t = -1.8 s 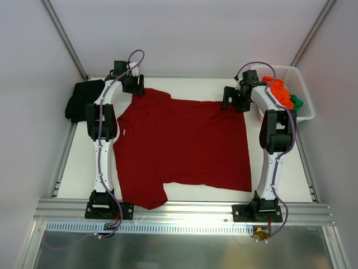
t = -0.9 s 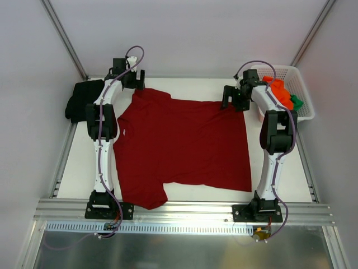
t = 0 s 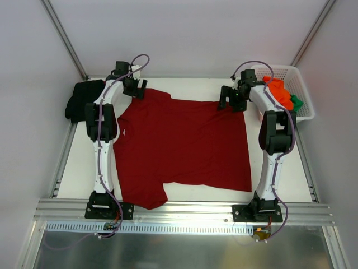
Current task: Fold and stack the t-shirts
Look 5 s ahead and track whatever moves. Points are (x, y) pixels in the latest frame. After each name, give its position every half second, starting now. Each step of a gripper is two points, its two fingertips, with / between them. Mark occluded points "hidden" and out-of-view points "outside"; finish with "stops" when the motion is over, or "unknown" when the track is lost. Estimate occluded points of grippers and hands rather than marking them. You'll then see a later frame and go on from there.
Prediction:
robot's left gripper: (129, 93)/(144, 98) (127, 90)/(141, 94) (136, 93)/(146, 95) (142, 94)/(143, 94) (132, 95)/(145, 98) (139, 98)/(139, 98) stops
robot's right gripper: (218, 109)/(232, 112) (218, 110)/(232, 112) (218, 109)/(231, 111) (217, 109)/(231, 111) (217, 109)/(231, 111) (217, 109)/(231, 111) (225, 107)/(241, 109) (231, 98)/(248, 96) (230, 106)/(245, 102) (236, 106)/(236, 106) (236, 108)/(236, 108)

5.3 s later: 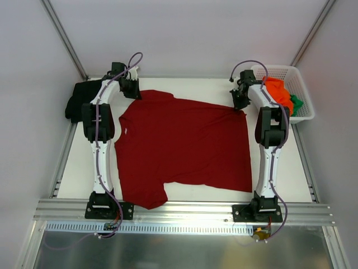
dark red t-shirt: (180, 146) (179, 146) (179, 139) (179, 137) (179, 137) (179, 137) (179, 139) (179, 142) (178, 145) (179, 147) (180, 150)
robot's left gripper: (141, 98)/(141, 98) (137, 95)/(137, 95) (136, 84)/(136, 84) (135, 92)/(135, 92) (131, 87)/(131, 87) (131, 90)/(131, 90) (130, 93)/(130, 93) (127, 99)/(128, 99) (127, 108)/(128, 108) (129, 117)/(129, 117) (129, 126)/(130, 126)
robot's right gripper: (236, 110)/(236, 110) (236, 106)/(236, 106) (236, 92)/(236, 92) (235, 93)/(235, 93) (237, 97)/(237, 97) (238, 94)/(238, 94) (238, 100)/(238, 100) (238, 107)/(238, 107) (237, 115)/(237, 115) (235, 125)/(235, 125) (236, 130)/(236, 130)

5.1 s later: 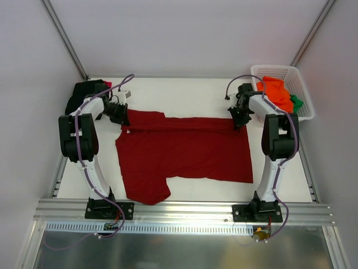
robot's left gripper: (129, 125)/(129, 125) (131, 118)/(131, 118) (136, 110)/(137, 110) (134, 114)/(135, 114) (134, 118)/(134, 118) (134, 123)/(134, 123) (129, 122)/(129, 122) (128, 124)/(128, 124) (126, 135)/(126, 136) (125, 142)/(125, 142) (124, 145)/(124, 145)
robot's right gripper: (237, 129)/(237, 129) (238, 120)/(238, 120) (232, 116)/(232, 116) (235, 119)/(235, 119) (235, 125)/(235, 125) (235, 130)/(235, 130) (241, 128)/(241, 128) (245, 127)/(245, 127) (245, 135)/(245, 135) (245, 142)/(245, 142) (246, 144)/(246, 144)

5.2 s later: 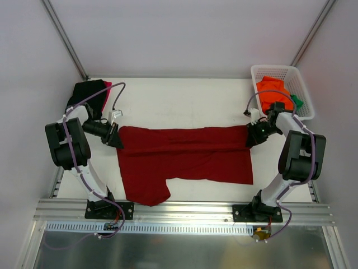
dark red t-shirt: (180, 159) (183, 159) (185, 159) (185, 159) (185, 159) (183, 156) (179, 154) (175, 152) stops
robot's left gripper: (123, 146)/(124, 147) (112, 144)/(119, 149) (121, 116)/(130, 121) (145, 130)/(155, 133) (137, 134)/(149, 138) (135, 131)/(147, 142) (128, 125)/(141, 137) (119, 125)/(132, 136) (127, 110)/(140, 121) (135, 151)/(144, 168) (139, 166)/(142, 186)
robot's right gripper: (247, 146)/(247, 145) (246, 149)/(258, 143) (237, 119)/(251, 113) (218, 139)/(229, 133) (227, 142)/(240, 134) (228, 138)/(240, 127) (228, 136)/(241, 126) (227, 139)/(239, 129) (217, 123)/(230, 113) (217, 172)/(223, 155) (222, 180)/(224, 161)

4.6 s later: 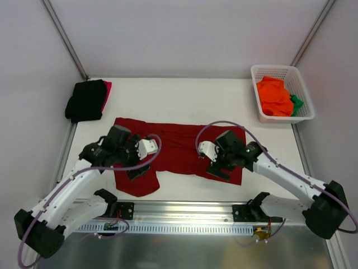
robot's left gripper: (137, 154)/(144, 174) (139, 168)/(140, 188) (147, 167)/(147, 188) (151, 180)/(150, 199) (143, 186)/(140, 204) (141, 185)/(138, 200) (140, 188)/(140, 189) (148, 170)/(148, 171) (142, 165)/(142, 165) stops
robot's right gripper: (219, 175)/(224, 156) (222, 180)/(223, 160) (223, 177)/(225, 158) (225, 174)/(228, 156) (226, 171)/(231, 152) (229, 165)/(234, 147) (230, 164)/(236, 146) (228, 163)/(235, 145) (221, 174)/(224, 155) (222, 198)/(217, 180) (227, 190)/(223, 171)

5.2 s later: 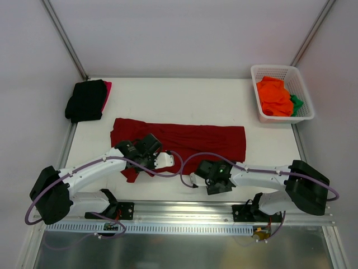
dark red t-shirt: (177, 150) (177, 148) (177, 146) (177, 143) (177, 140) stops
robot's left gripper: (142, 165)/(142, 165) (142, 164)/(142, 165) (137, 156)/(137, 157) (132, 149)/(133, 150) (133, 140)/(134, 141) (131, 133)/(131, 133) (133, 127)/(133, 128) (131, 120)/(139, 137) (119, 112)/(130, 128) (129, 125)/(138, 142) (134, 139)/(140, 158)
robot's right gripper: (226, 183)/(222, 166) (225, 176)/(225, 176) (230, 162)/(230, 162) (232, 152)/(232, 152) (229, 143)/(229, 143) (225, 135)/(225, 135) (227, 134)/(227, 134) (225, 142)/(229, 129) (233, 125)/(242, 112) (209, 137)/(216, 124) (206, 149)/(211, 137)

